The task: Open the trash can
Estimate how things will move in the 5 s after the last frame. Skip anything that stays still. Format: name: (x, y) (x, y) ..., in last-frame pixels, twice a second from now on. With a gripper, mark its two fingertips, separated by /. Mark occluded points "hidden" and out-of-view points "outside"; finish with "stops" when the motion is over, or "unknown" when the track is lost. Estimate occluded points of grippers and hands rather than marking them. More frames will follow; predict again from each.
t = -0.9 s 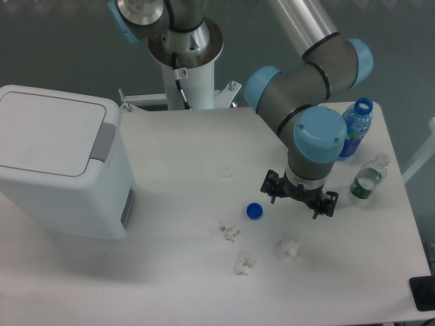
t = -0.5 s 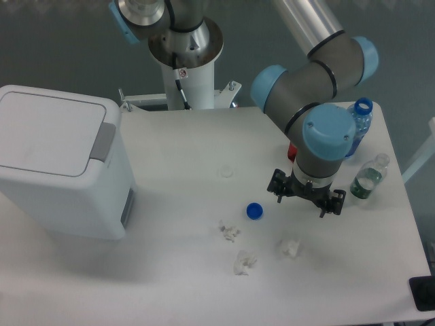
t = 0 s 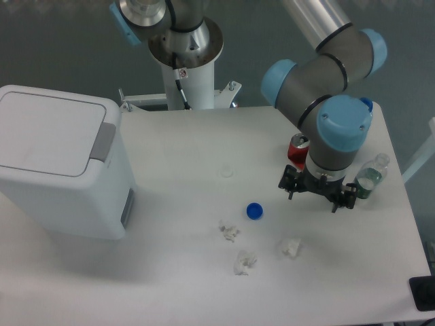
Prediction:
gripper: (331, 209)/(291, 196) (344, 201)/(304, 191) (343, 202)/(303, 191) (333, 210)/(294, 199) (299, 206)/(260, 194) (257, 194)/(217, 186) (164, 162)/(164, 162) (125, 141)/(125, 141) (106, 140)/(106, 140) (96, 141)/(96, 141) (97, 143)/(97, 143)

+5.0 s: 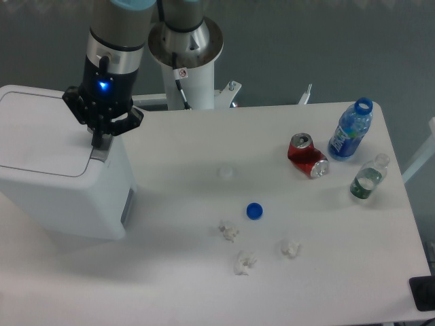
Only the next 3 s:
white trash can lid: (48, 134) (48, 134) (39, 128) (23, 117) (7, 106) (3, 103) (3, 103)
gripper: (97, 143)/(97, 143) (98, 144)/(98, 144) (99, 146)/(99, 146) (95, 138)/(95, 138) (97, 131)/(97, 131) (125, 136)/(125, 136) (215, 151)/(182, 145)

